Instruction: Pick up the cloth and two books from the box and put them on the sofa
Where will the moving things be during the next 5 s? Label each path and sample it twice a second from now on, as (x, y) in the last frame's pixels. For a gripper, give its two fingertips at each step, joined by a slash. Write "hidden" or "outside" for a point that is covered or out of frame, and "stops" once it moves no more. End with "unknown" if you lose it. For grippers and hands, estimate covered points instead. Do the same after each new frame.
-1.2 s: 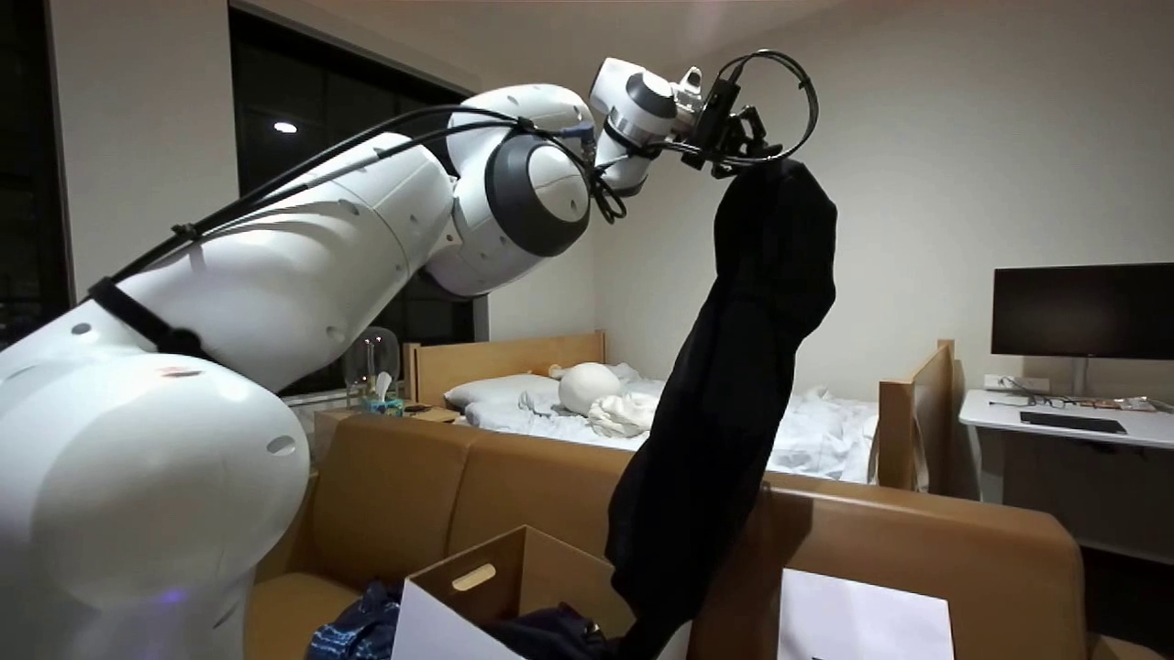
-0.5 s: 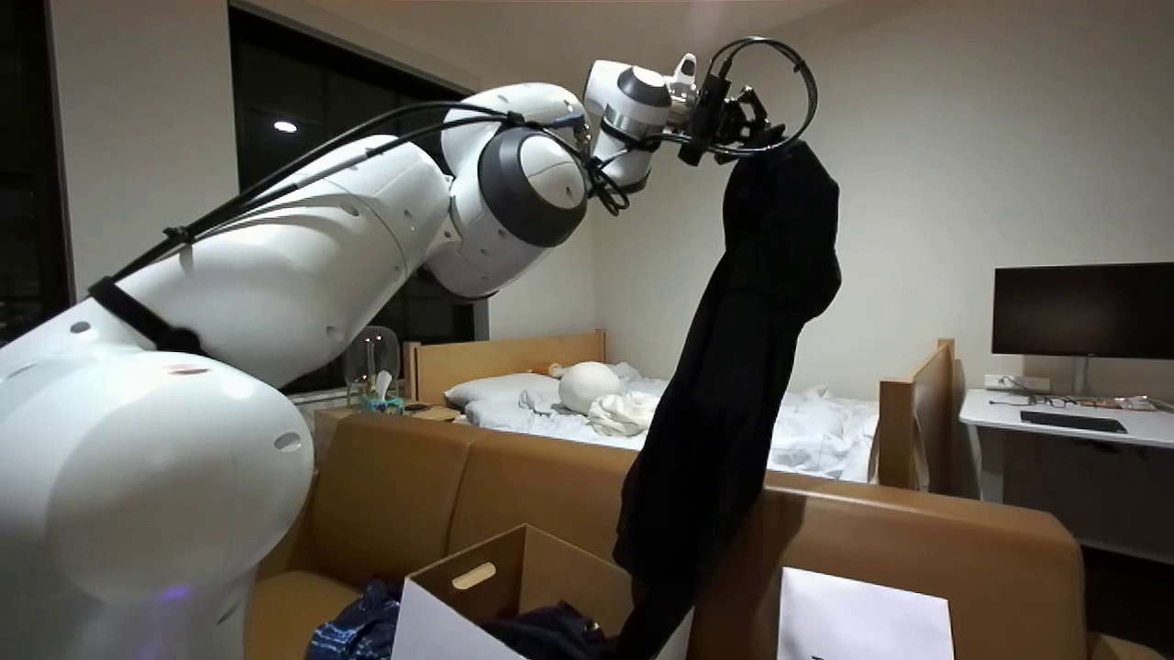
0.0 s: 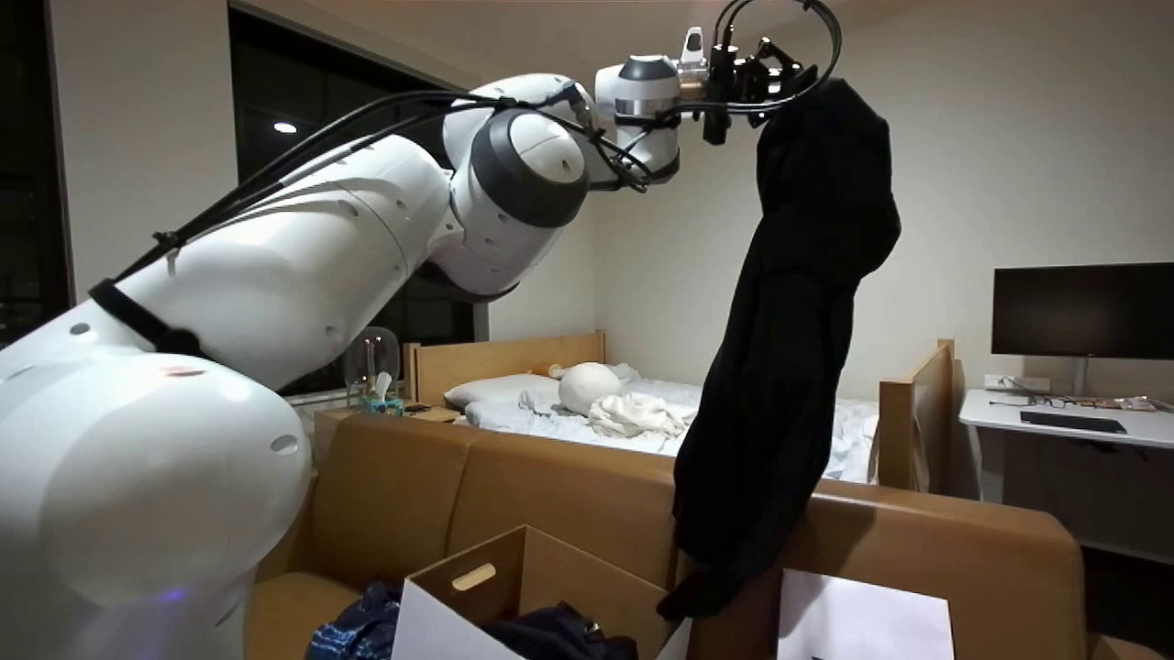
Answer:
black hoodie: (789, 341) (869, 346) (885, 332) (877, 306) (926, 308) (879, 299) (818, 489) (792, 645) hidden hidden hidden
gripper: (815, 74)/(813, 83) (846, 21)/(846, 31) outside/(856, 10) outside outside outside outside outside outside (880, 10)/(873, 75) (910, 107)/(877, 168)

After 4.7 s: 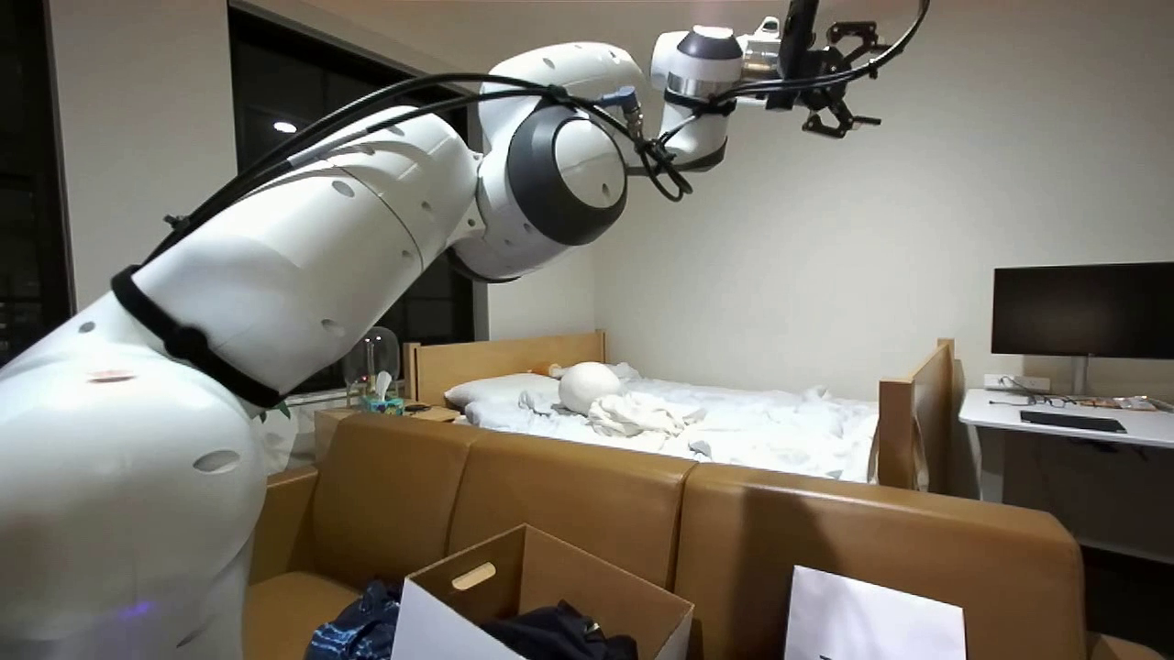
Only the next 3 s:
gripper: (900, 54)/(880, 119) (916, 150)/(875, 209) (881, 249)/(847, 295) (800, 358)/(773, 389) (732, 429)/(707, 437) (692, 446)/(672, 438) (690, 444)/(669, 436)

